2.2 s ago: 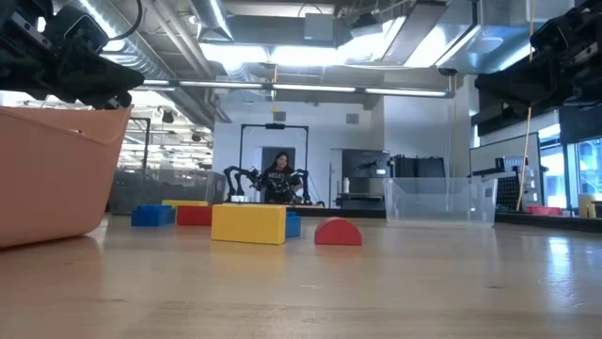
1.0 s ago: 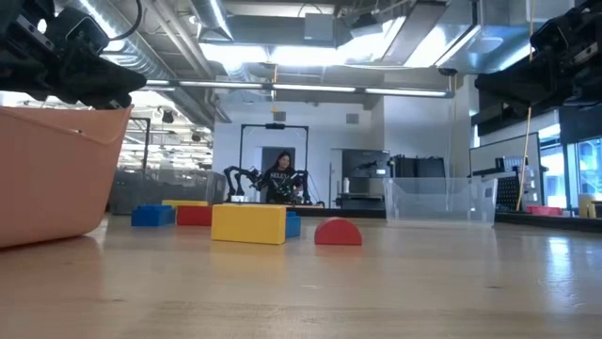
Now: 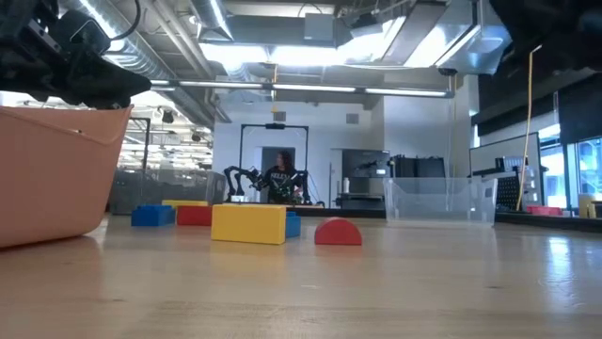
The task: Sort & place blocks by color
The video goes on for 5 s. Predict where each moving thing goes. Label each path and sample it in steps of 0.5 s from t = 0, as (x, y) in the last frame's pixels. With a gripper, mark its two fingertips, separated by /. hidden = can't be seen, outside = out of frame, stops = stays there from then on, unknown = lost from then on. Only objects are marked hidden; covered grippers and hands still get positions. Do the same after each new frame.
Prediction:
red rectangular block: hidden hidden hidden hidden hidden hidden hidden hidden (441, 88) (423, 136) (423, 183)
robot's left gripper: (148, 86)/(148, 86) (149, 86)/(149, 86) (149, 86)/(149, 86) (149, 86)/(149, 86) (149, 86)/(149, 86) (149, 86)/(149, 86) (149, 86)/(149, 86) (149, 86)/(149, 86) (159, 79)/(159, 79) stops
robot's right gripper: outside outside/(456, 18) outside/(600, 113) outside/(600, 175) outside outside outside (478, 107)/(477, 107) (427, 85)/(431, 87) (416, 140)/(421, 142) (416, 203)/(422, 203)

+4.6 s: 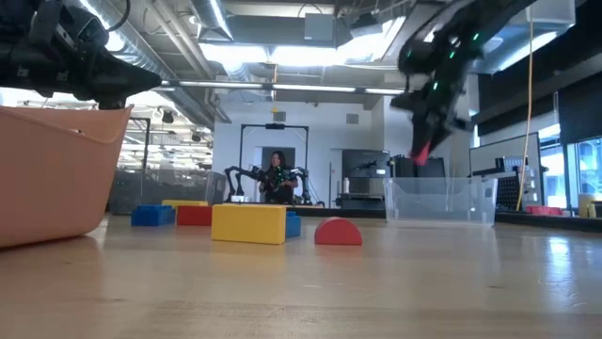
red rectangular block: (421, 151) (424, 191) (422, 201) (419, 202) stops
robot's left gripper: (160, 81)/(160, 81) (160, 81)/(160, 81) (160, 81)/(160, 81) (160, 81)/(160, 81) (160, 81)/(160, 81) (160, 81)/(160, 81) (160, 81)/(160, 81) (160, 80)/(160, 80) (160, 77)/(160, 77) (160, 77)/(160, 77) (165, 72)/(163, 67)
robot's right gripper: (415, 158)/(420, 159) (417, 207)/(424, 207) (415, 210)/(424, 210) (415, 210)/(423, 211) (411, 209)/(420, 210) (410, 210)/(426, 209) (415, 173)/(435, 168) (404, 96)/(411, 121) (441, 34)/(414, 74) (445, 28)/(415, 66) (439, 34)/(414, 71)

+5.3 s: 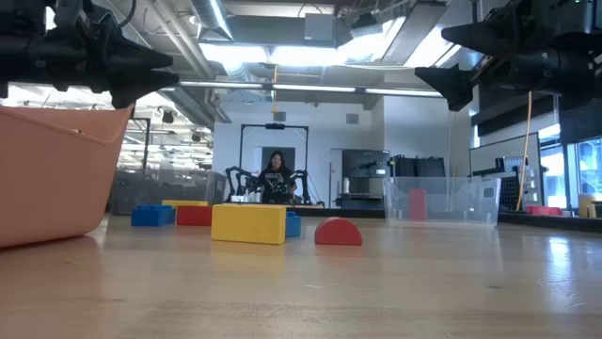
long red block: (203, 216) (203, 216) (203, 216) (196, 219) (191, 219) (185, 219) (171, 217) (163, 216) (204, 195) (290, 137) (294, 65)
blue studded brick: (152, 216) (152, 216) (152, 216) (152, 216) (149, 216) (144, 215) stops
robot's left gripper: (179, 78)/(175, 63) (219, 126)/(224, 116) (235, 203)/(242, 202) (231, 213)/(236, 212) (231, 210)/(232, 208) (198, 207)/(192, 212) (193, 214)/(188, 220) (194, 215)/(189, 221) (196, 211)/(195, 213) (309, 127)/(311, 127) (306, 55)/(306, 51)
robot's right gripper: (439, 34)/(414, 71) (438, 39)/(413, 75) (438, 41)/(413, 77) (437, 45)/(413, 81) (437, 45)/(413, 81) (431, 57)/(412, 90) (430, 57)/(412, 91) (430, 57)/(412, 91) (430, 57)/(412, 91) (429, 64)/(411, 96) (390, 88)/(381, 115)

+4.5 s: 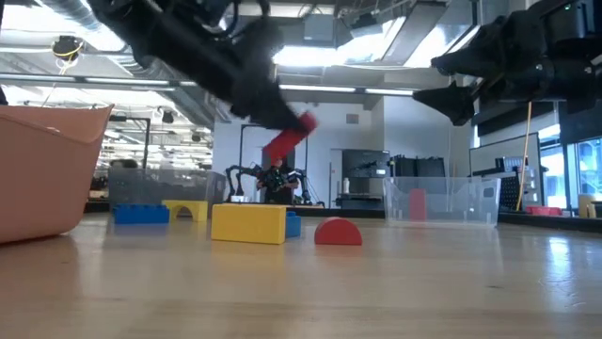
long red block: (290, 137) (294, 65) (294, 58) (294, 50) (304, 48) (313, 51) (323, 56) (351, 76) (387, 105) (424, 134) (435, 170)
robot's left gripper: (309, 127)/(311, 127) (306, 55)/(306, 51) (305, 48)/(306, 43) (304, 41)/(305, 36) (319, 40)/(320, 35) (324, 42)/(325, 37) (321, 56)/(325, 42) (260, 46)/(261, 31) (228, 39)/(226, 23) stops
robot's right gripper: (429, 64)/(411, 96) (390, 88)/(381, 115) (325, 85)/(322, 105) (298, 63)/(292, 86) (297, 34)/(290, 60) (292, 47)/(289, 58) (297, 64)/(295, 70) (364, 81)/(364, 85) (398, 60)/(397, 65) (414, 143)/(418, 144) (437, 192)/(442, 192)

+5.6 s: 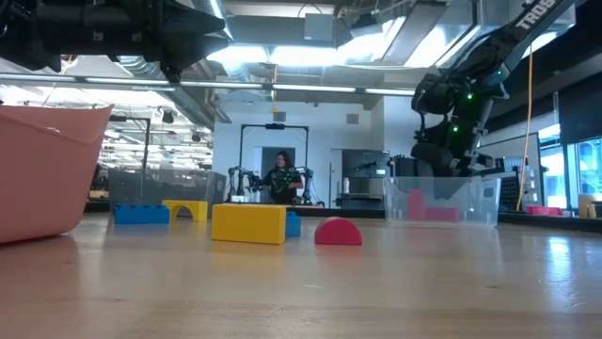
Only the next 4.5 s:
robot's right gripper: (435, 198)/(443, 198) (395, 116)/(396, 125) (416, 46)/(408, 59) (412, 50)/(405, 61) (410, 50)/(399, 77) (387, 47)/(368, 80) (354, 132)/(335, 147) (353, 193)/(337, 195) (335, 239)/(329, 228) (331, 248)/(329, 238)

